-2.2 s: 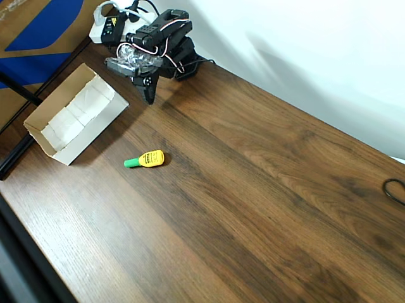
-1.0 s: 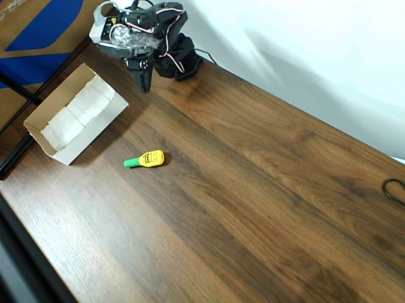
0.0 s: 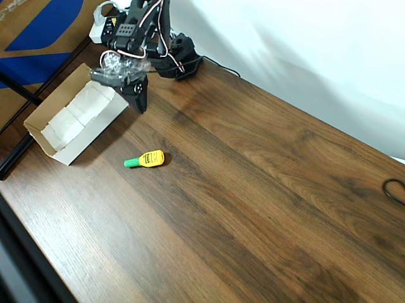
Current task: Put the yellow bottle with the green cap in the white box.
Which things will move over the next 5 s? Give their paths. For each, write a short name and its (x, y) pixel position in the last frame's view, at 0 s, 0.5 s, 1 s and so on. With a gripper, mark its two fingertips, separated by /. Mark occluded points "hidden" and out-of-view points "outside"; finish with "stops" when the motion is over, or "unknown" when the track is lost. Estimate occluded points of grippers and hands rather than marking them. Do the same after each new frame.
yellow bottle with green cap: (146, 160) (146, 160) (146, 160) (147, 162) (147, 165) (149, 166) stops
gripper: (117, 124)/(119, 124) (120, 141)/(129, 141) (128, 160)/(145, 160) (117, 167)/(134, 169) (124, 172)/(141, 174) (127, 174)/(145, 175) (137, 176)/(156, 176) (146, 174)/(172, 170) (150, 171)/(174, 164) (146, 170)/(170, 163) (122, 164)/(146, 160)

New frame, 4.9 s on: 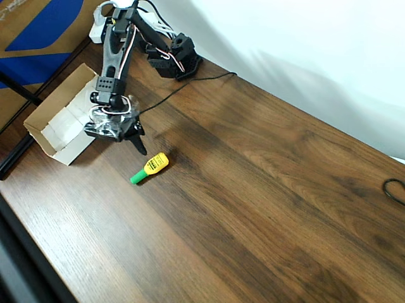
yellow bottle with green cap: (151, 167) (151, 167) (151, 167) (150, 166) (147, 167) (143, 169) (140, 170) (140, 170) (140, 170) (141, 170) (143, 174)
gripper: (124, 165)/(148, 161) (130, 173)/(154, 169) (135, 179)/(159, 174) (139, 181)/(162, 176) (143, 183)/(160, 179) (139, 183)/(159, 180) (111, 179)/(122, 179) (120, 180)/(120, 180) (104, 177)/(104, 177) (110, 184)/(110, 184) (130, 191)/(130, 191)

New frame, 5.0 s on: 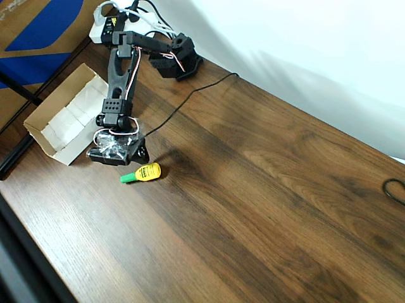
gripper: (130, 191)/(130, 191) (132, 191)/(132, 191) (132, 195)/(132, 195) (127, 195)/(127, 195) (112, 189)/(112, 189) (106, 181)/(109, 181) (101, 180)/(118, 181) (106, 183)/(121, 184) (100, 186)/(115, 188) (104, 188)/(118, 190) (104, 184)/(118, 186)

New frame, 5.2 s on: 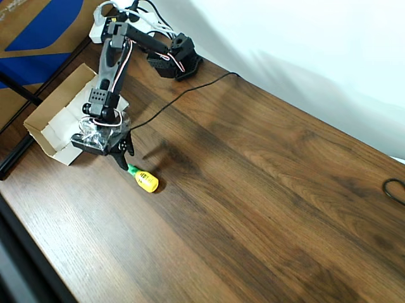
yellow bottle with green cap: (143, 179) (143, 179) (143, 179) (143, 179) (143, 179) (143, 179) (147, 177) (151, 173) (157, 159) stops
gripper: (107, 183)/(121, 185) (115, 181)/(130, 183) (125, 183)/(140, 184) (106, 176)/(120, 180) (110, 186)/(125, 188) (114, 189)/(129, 191) (117, 190)/(129, 191) (121, 188)/(136, 190) (119, 186)/(119, 186) (121, 185)/(132, 186) (120, 182)/(134, 183)

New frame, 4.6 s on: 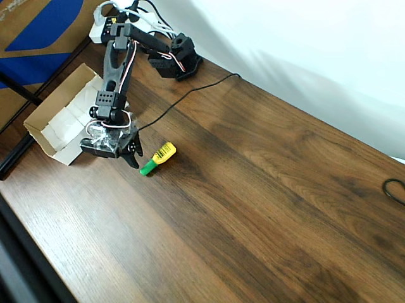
yellow bottle with green cap: (159, 157) (159, 157) (159, 157) (159, 157) (159, 157) (159, 157) (152, 148) (146, 146) (126, 130) (103, 110) (88, 99)
gripper: (119, 185)/(130, 186) (125, 182)/(140, 181) (140, 176)/(160, 172) (146, 175)/(165, 170) (149, 175)/(172, 168) (151, 174)/(171, 168) (152, 174)/(161, 171) (151, 174)/(156, 173) (103, 157)/(108, 157) (61, 130)/(65, 132) (52, 107)/(56, 111)

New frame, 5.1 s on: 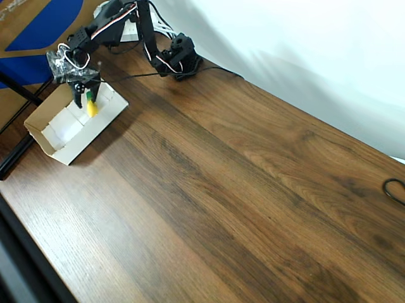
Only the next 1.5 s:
gripper: (53, 106)/(59, 113) (58, 106)/(58, 106) (94, 105)/(94, 105) (114, 110)/(114, 110)

